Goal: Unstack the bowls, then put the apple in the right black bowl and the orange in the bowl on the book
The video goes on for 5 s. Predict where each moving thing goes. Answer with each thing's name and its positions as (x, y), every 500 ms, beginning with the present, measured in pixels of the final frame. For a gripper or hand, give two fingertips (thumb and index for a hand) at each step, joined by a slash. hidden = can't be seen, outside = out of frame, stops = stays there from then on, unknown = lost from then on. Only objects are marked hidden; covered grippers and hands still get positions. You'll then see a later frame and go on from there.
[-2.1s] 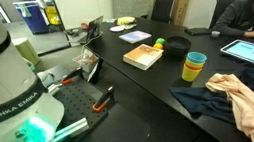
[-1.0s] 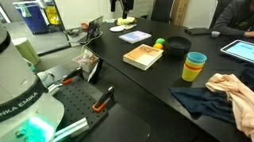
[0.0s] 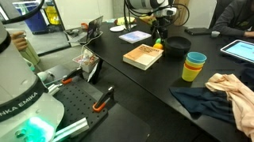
black bowl: (179, 44) (179, 44) (179, 44) (179, 44) (179, 44) (182, 45) (182, 44) (177, 38) (164, 35) (158, 39) (153, 43)
human hand: (17, 32)/(25, 33) (21, 36)/(29, 37) (24, 40)/(33, 41) (27, 44)/(37, 45) (23, 40)/(32, 43) (19, 39)/(28, 41) (13, 33)/(21, 35) outside outside outside outside
gripper: (162, 43)/(155, 39) (168, 34)/(159, 31) (170, 37)/(159, 35) (175, 43)/(164, 41) (174, 42)/(168, 41) (171, 41)/(171, 41) (171, 40)/(171, 40) (168, 33)/(168, 33) (154, 28)/(153, 28) (145, 35)/(144, 35) (142, 41)/(140, 41)

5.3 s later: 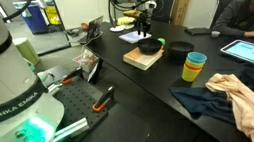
black bowl: (181, 49) (181, 49) (181, 49) (181, 49) (181, 49) (182, 49) (185, 50) (185, 48) (185, 42) (182, 34) (179, 32)
human hand: outside (18, 37)/(27, 38) (26, 39)/(36, 40) (31, 42)/(41, 43) (31, 44)/(41, 46) (31, 47)/(41, 49) (25, 47)/(35, 49) (17, 44)/(26, 46) outside outside outside
gripper: (145, 37)/(140, 35) (160, 27)/(150, 25) (171, 34)/(160, 33) (177, 38)/(167, 37) (180, 41)/(170, 40) (179, 43)/(174, 43) (176, 44)/(176, 44) (176, 44)/(176, 43) (176, 36)/(176, 36) (173, 28)/(173, 28) (171, 23)/(171, 23)

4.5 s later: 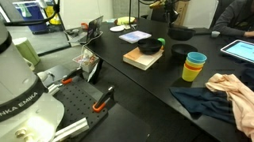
black bowl: (181, 34) (179, 32) (172, 39) (163, 50) (161, 57) (166, 60) (169, 63) (169, 66) stops
gripper: (173, 27)/(172, 27) (171, 23)/(171, 23) (166, 29)/(165, 29) (159, 40)/(159, 40) (156, 48)/(156, 48) (161, 50)/(161, 50) (164, 54)/(164, 53) (164, 56)/(164, 55) (165, 53)/(161, 49) (168, 40)/(161, 36) (165, 32)/(157, 29)

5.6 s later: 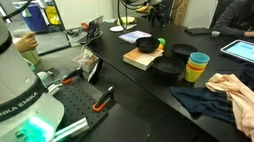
green apple: (160, 43) (160, 43) (160, 43) (160, 43) (162, 40) (170, 35) (184, 37) (185, 45) (185, 48) (185, 50) (185, 52)
human hand: (27, 34)/(36, 33) (42, 39)/(49, 38) (49, 44)/(56, 43) (43, 43)/(51, 42) (28, 37)/(38, 37) (14, 37)/(23, 39) outside outside outside outside (40, 36)/(48, 35)
gripper: (163, 30)/(154, 27) (162, 36)/(152, 35) (165, 42)/(155, 40) (165, 44)/(156, 43) (166, 43)/(158, 42) (175, 35)/(166, 35) (191, 36)/(180, 37) (191, 45)/(181, 46) (191, 48)/(179, 48) (185, 38)/(173, 38) (171, 35)/(162, 33)

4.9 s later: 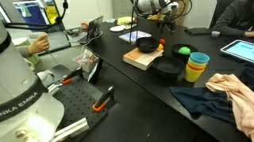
orange: (158, 48) (158, 48) (158, 48) (158, 48) (158, 48) (158, 48) hidden hidden (159, 28) (157, 25) (154, 30)
human hand: (39, 36)/(48, 35) (41, 38)/(50, 38) (43, 40)/(53, 41) (35, 42)/(45, 43) (31, 47)/(42, 48) (28, 50)/(38, 52) (21, 42)/(31, 44) (15, 34)/(24, 36) outside outside outside
gripper: (172, 35)/(163, 33) (166, 39)/(158, 36) (164, 42)/(156, 39) (163, 44)/(156, 41) (163, 45)/(155, 43) (164, 46)/(155, 45) (163, 51)/(154, 50) (161, 49)/(153, 48) (164, 35)/(156, 35) (165, 24)/(156, 25) (161, 33)/(154, 33)

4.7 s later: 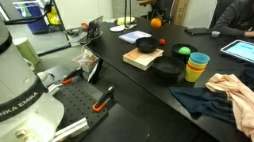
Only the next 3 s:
orange: (156, 23) (154, 33) (148, 41) (148, 43) stops
gripper: (163, 26)/(155, 26) (160, 37)/(153, 36) (155, 46)/(148, 44) (151, 46)/(145, 43) (152, 42)/(145, 38) (156, 35)/(148, 32) (160, 29)/(152, 27)

